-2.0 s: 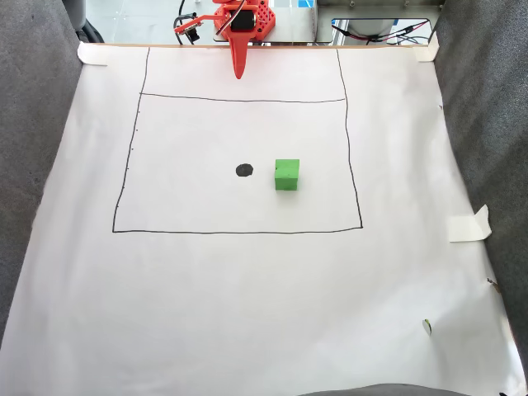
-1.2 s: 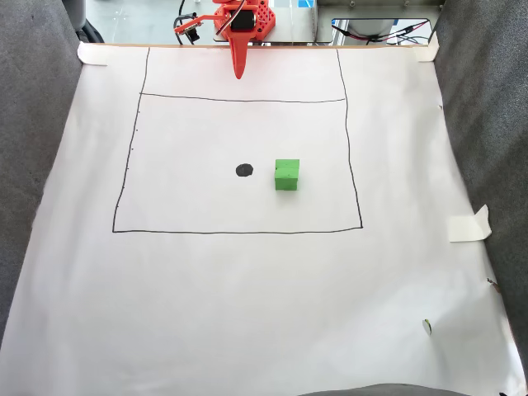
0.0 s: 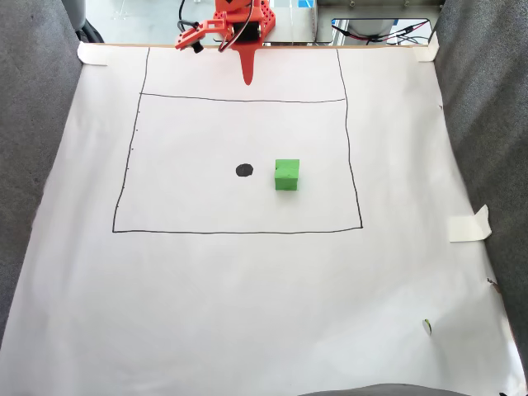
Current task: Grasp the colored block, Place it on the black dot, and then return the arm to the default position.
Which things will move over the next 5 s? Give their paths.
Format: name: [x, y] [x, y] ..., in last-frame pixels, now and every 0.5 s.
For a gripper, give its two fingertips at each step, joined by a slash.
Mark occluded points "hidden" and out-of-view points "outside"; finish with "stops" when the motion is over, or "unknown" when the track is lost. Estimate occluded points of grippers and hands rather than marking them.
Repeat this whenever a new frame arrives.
green block: [287, 175] [287, 175] [287, 175] [287, 175] [287, 175] [287, 175] [287, 175] [287, 175] [287, 174] [286, 172] [279, 160]
gripper: [249, 83]/[249, 84] [268, 105]/[268, 105] [276, 134]/[276, 134] [287, 150]/[287, 150] [289, 159]/[289, 161] [286, 152]/[287, 179] [288, 156]/[290, 184] [288, 156]/[289, 185] [286, 162]/[286, 186] [281, 168]/[281, 176] [276, 157]/[275, 165]

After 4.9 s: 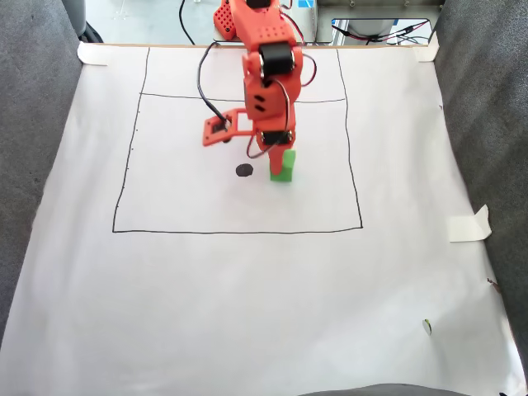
green block: [282, 166] [267, 134] [252, 148] [245, 159] [243, 161] stops
gripper: [279, 162]/[278, 170] [262, 130]/[259, 138] [247, 139]/[243, 147] [242, 155]/[238, 163] [243, 154]/[239, 162] [241, 156]/[236, 164] [241, 158]/[237, 166] [246, 157]/[240, 174] [248, 146]/[236, 183] [255, 96]/[245, 119] [252, 53]/[252, 53]

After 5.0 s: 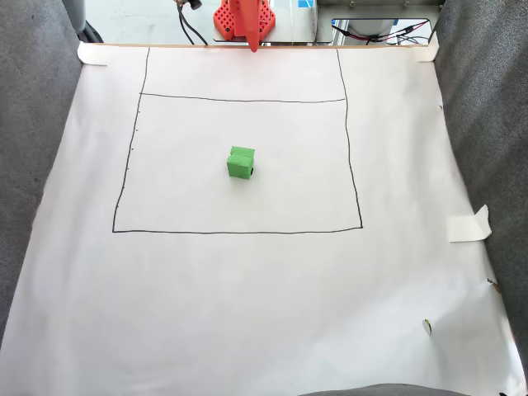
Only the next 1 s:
gripper: [252, 53]/[252, 53] [248, 57]/[248, 57] [236, 64]/[236, 64]

